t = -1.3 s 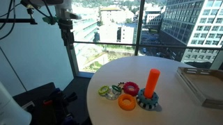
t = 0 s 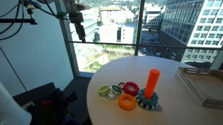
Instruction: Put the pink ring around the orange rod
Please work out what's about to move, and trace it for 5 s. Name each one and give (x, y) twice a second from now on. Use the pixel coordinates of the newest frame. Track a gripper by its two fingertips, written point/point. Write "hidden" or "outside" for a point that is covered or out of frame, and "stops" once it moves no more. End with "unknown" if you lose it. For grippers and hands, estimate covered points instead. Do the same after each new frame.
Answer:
pink ring: (131, 89) (131, 89) (131, 89) (131, 89) (131, 89) (131, 89) (131, 89) (131, 89) (131, 89) (131, 88) (133, 84)
gripper: (84, 43)/(81, 40) (102, 44)/(99, 42) (116, 52)/(113, 48) (121, 56)/(118, 52) (122, 58)/(119, 54) (127, 65)/(125, 59) (131, 75)/(129, 68) (130, 82)/(128, 75) (131, 85)/(128, 78) (131, 87)/(129, 82) (133, 82)/(132, 79)

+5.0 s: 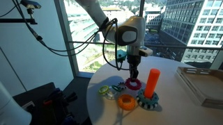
pink ring: (133, 84) (138, 72) (142, 61) (147, 53) (153, 58) (156, 65) (157, 69) (157, 70) stops
gripper: (133, 82)/(132, 79) (134, 70)/(133, 68) (138, 58)/(137, 57) (146, 52)/(144, 50) (152, 57)/(150, 55) (154, 64)/(152, 62) (156, 67)/(154, 65) (156, 69)/(154, 66) (154, 68)/(153, 66) (156, 68)/(155, 66) (155, 70)/(152, 66)

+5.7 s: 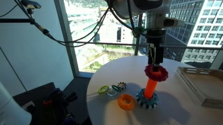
pink ring: (156, 73) (155, 72) (155, 72) (155, 72) (153, 80) (150, 90) (149, 93) stops
gripper: (155, 71)/(151, 65) (155, 69)/(151, 63) (156, 67)/(151, 60) (156, 65)/(152, 58) (155, 64)/(152, 58) (155, 65)/(151, 58) (148, 63)/(143, 57) (139, 55)/(133, 52) (126, 48)/(120, 47) (112, 41)/(107, 40) (106, 36)/(100, 33)

